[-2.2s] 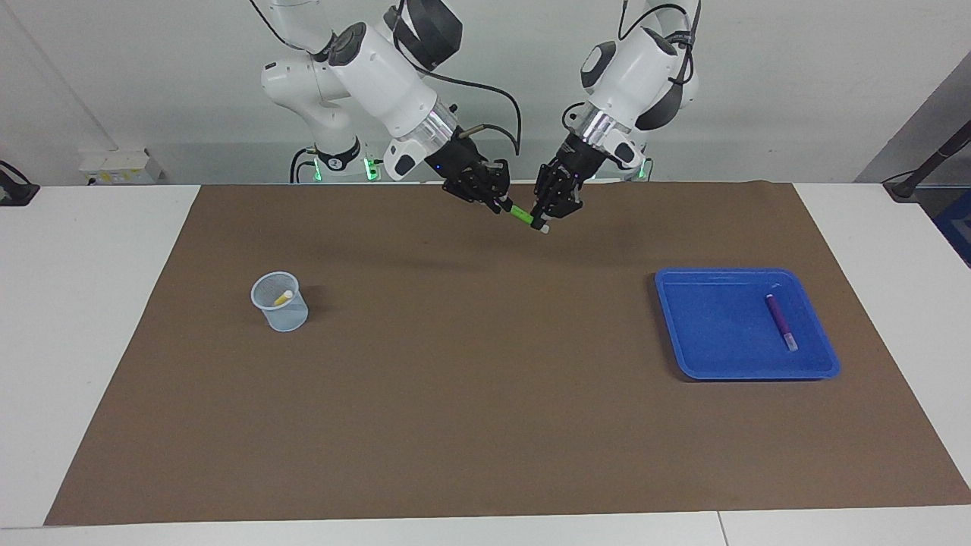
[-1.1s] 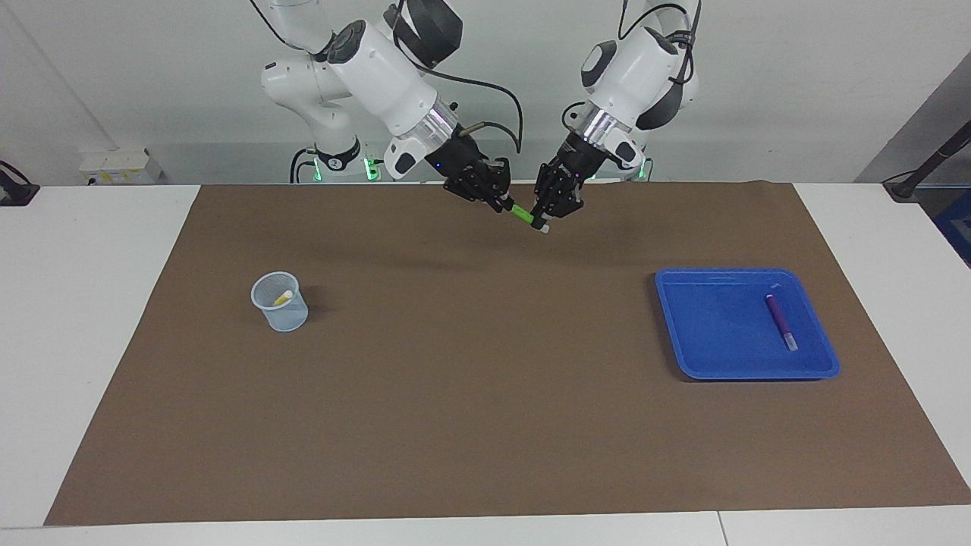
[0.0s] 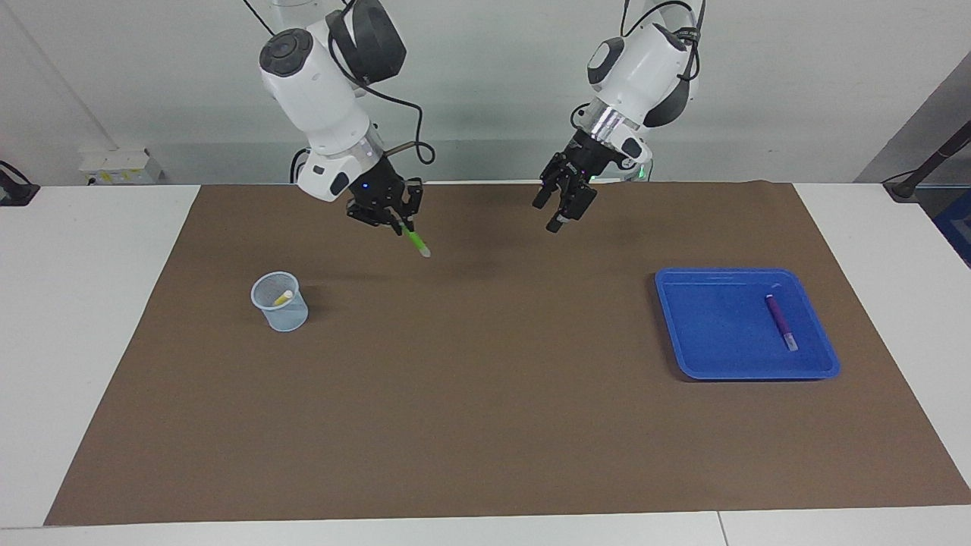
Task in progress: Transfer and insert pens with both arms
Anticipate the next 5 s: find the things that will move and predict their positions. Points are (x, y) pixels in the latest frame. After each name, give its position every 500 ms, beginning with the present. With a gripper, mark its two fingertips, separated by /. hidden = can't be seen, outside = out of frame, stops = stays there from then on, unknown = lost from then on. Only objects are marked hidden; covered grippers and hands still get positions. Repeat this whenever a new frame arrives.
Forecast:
green pen: (413, 235) (351, 229) (282, 256) (267, 280) (269, 288) (282, 299) stops
robot's left gripper: (551, 230)/(536, 208) (596, 230)/(599, 212) (664, 222)/(679, 214) (697, 218)/(723, 216) (727, 241)/(757, 241) (744, 265)/(772, 264) (759, 287)/(787, 285) (775, 313)/(802, 312) (780, 324)/(807, 323) (784, 335)/(812, 335) (779, 343)/(808, 343)
robot's right gripper: (405, 232)/(414, 229) (301, 230)/(311, 226) (268, 264)/(277, 259) (255, 276)/(264, 271) (245, 272)/(274, 255) (286, 246)/(331, 223) (353, 230)/(397, 212) (364, 223)/(406, 212) (376, 217)/(417, 210) (389, 216)/(430, 208) (389, 216)/(430, 209)

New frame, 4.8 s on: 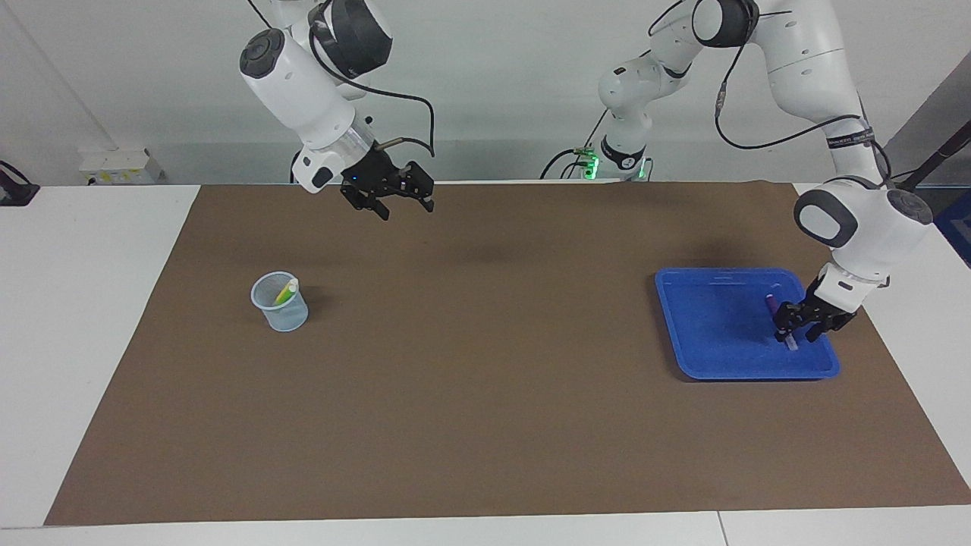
purple pen: (781, 322) (781, 322) (781, 322) (781, 322) (782, 320) (781, 315) (776, 307) (769, 301) (750, 292) (719, 277) (677, 265)
robot's left gripper: (779, 342)/(808, 342) (780, 343)/(808, 343) (783, 344)/(804, 344) (790, 344)/(796, 344) (789, 343)/(796, 343) (790, 339)/(797, 339) (786, 327)/(791, 325) (783, 321)/(786, 318) (780, 318)/(779, 314) (742, 299)/(740, 295) (697, 285)/(695, 281)

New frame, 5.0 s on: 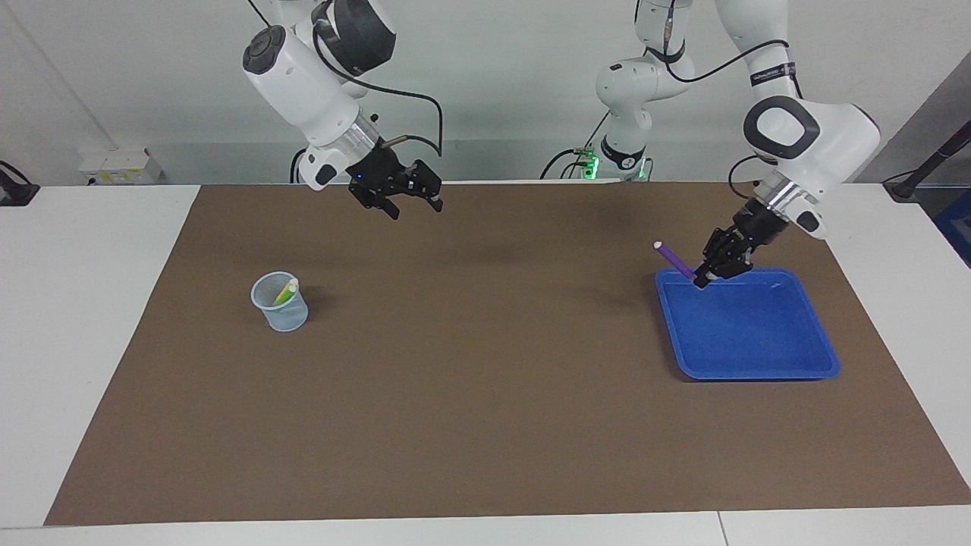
purple pen: (680, 265) (631, 256) (606, 250) (559, 232) (536, 222) stops
robot's left gripper: (701, 286)/(698, 282) (651, 275)/(647, 270) (605, 264)/(601, 259) (568, 244)/(565, 239) (554, 240)/(551, 236) stops
robot's right gripper: (399, 215)/(439, 208) (445, 214)/(482, 206) (477, 226)/(512, 218) (505, 233)/(537, 227) (520, 222)/(554, 213) (522, 223)/(552, 215) (529, 223)/(545, 219) (531, 224)/(538, 222) stops

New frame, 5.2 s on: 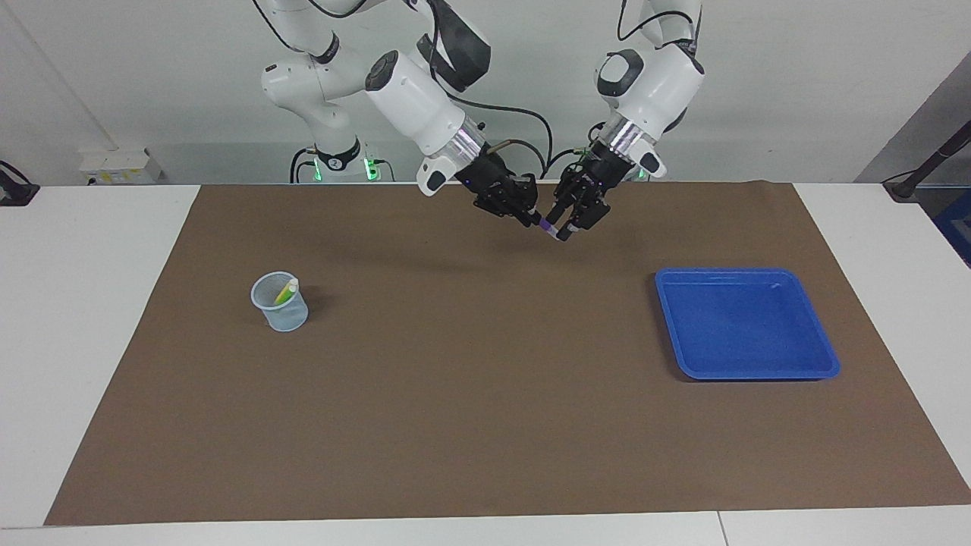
purple pen: (536, 218) (518, 225) (447, 234) (328, 226) (265, 239) (258, 259) (262, 273) (269, 282) (279, 297) stops
robot's left gripper: (561, 239)/(550, 224) (564, 239)/(550, 219) (565, 238)/(554, 219) (579, 220)/(591, 209) (612, 211)/(636, 208) (663, 206)/(697, 206) (705, 206)/(747, 204) (739, 204)/(785, 201) (742, 208)/(789, 206) (744, 208)/(791, 206) (734, 209)/(781, 208)
robot's right gripper: (531, 223)/(538, 221) (515, 230)/(523, 228) (438, 246)/(446, 243) (324, 231)/(333, 227) (252, 244)/(261, 240) (245, 265)/(254, 260) (263, 280)/(271, 276) (258, 288)/(276, 279) (234, 279)/(279, 258) (238, 242)/(284, 220) (251, 240)/(296, 218)

